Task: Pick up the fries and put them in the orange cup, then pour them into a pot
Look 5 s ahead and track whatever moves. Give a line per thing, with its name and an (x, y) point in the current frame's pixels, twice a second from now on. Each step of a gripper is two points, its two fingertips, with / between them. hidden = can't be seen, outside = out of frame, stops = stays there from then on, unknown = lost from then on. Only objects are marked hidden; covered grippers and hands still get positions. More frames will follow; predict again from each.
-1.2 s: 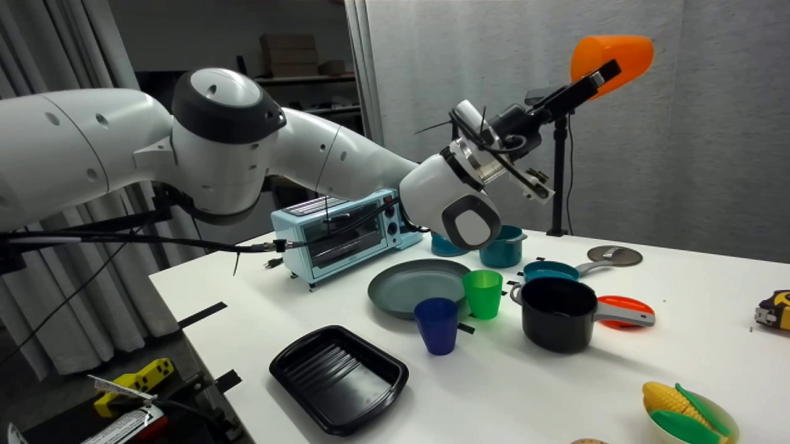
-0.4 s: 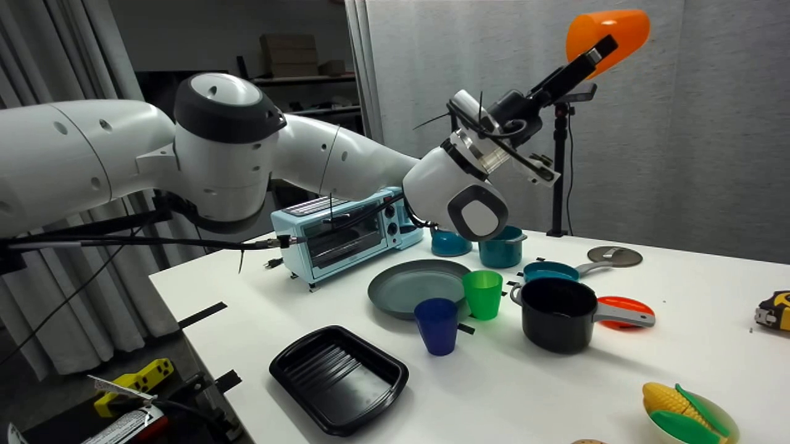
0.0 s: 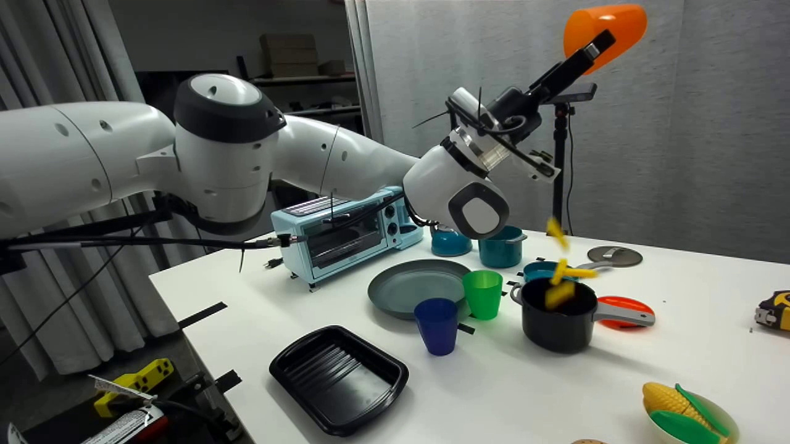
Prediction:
orange cup: (604, 37) (605, 45) (625, 75) (667, 91) (639, 127) (587, 173) (540, 215) (501, 246) (461, 277) (482, 318) (570, 369)
gripper: (610, 34)/(588, 50) (609, 42)/(587, 57) (632, 76)/(605, 87) (689, 94)/(650, 99) (658, 131)/(621, 129) (603, 185)/(569, 177) (542, 215)/(509, 208) (480, 250)/(451, 242) (457, 277)/(433, 268) (468, 323)/(444, 309) (584, 382)/(530, 353)

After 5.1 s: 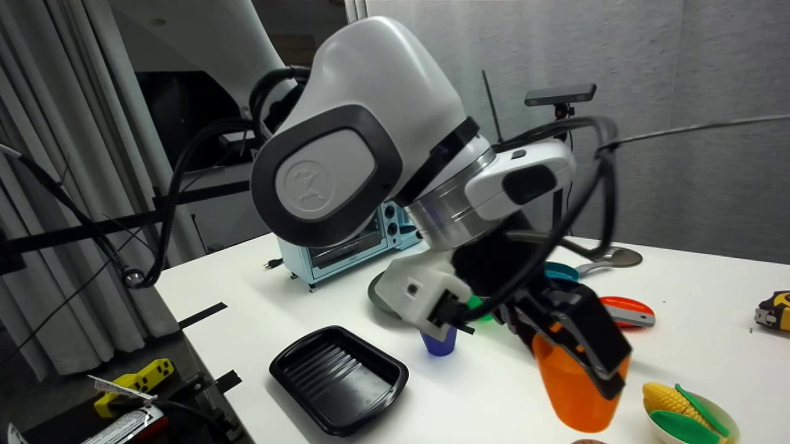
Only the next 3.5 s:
orange cup: (581, 376) (519, 355) (482, 332) (481, 323) stops
dark blue cup: (437, 326) (437, 326) (427, 322) (420, 321) stops
gripper: (605, 388)/(544, 356) (542, 363)/(501, 343) (494, 333)/(465, 321) (496, 329)/(465, 317) (487, 317)/(453, 305) (485, 269)/(452, 263) (471, 240)/(438, 235) (470, 245)/(437, 240)

